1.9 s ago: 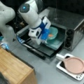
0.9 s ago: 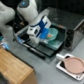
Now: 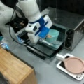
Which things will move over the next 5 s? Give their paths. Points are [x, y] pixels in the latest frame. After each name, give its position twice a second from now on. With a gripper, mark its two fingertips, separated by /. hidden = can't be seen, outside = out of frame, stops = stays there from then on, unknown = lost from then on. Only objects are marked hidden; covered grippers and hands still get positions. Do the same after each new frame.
green bowl: [52, 36] [52, 37] [52, 37] [53, 39] [57, 39] [60, 41] [62, 47] [64, 53] [66, 60] [66, 66] [65, 69]
orange toy carrot: [48, 37] [48, 38] [48, 38] [50, 39] [56, 38] [59, 41] [61, 46] [64, 53] [65, 60] [65, 65] [65, 69]
robot gripper: [45, 39]/[46, 38] [45, 40]/[45, 39] [44, 40]/[45, 39] [45, 42]/[46, 41] [48, 43]/[49, 42] [51, 45]/[52, 44] [53, 51]/[54, 50] [55, 57]/[56, 56] [57, 64]/[58, 63] [56, 70]/[57, 69] [56, 73]/[57, 72]

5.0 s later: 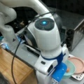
green bowl: [65, 69] [65, 70] [64, 75] [63, 80] [64, 82] [64, 82] [64, 83] [61, 83] [59, 83] stops
orange toy carrot: [65, 69] [64, 72] [64, 77] [63, 81] [63, 82] [63, 83] [63, 83] hidden hidden hidden hidden
robot gripper: [56, 73]/[57, 72] [56, 75]/[57, 74] [55, 80]/[57, 79] [55, 83]/[56, 83] [55, 83]/[56, 83] [55, 83]/[56, 83] [55, 83]/[57, 83] [54, 83]/[59, 83] [53, 83]/[60, 83] [53, 83]/[60, 83] [54, 83]/[60, 82]

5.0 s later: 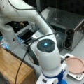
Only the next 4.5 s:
robot gripper: [54, 83]/[60, 82] [54, 83]/[61, 81] [55, 83]/[62, 79] [56, 83]/[63, 77] [58, 74]/[64, 66] [62, 59]/[68, 51] [62, 49]/[67, 41] [56, 41]/[62, 34] [50, 39]/[56, 32] [48, 39]/[54, 33]

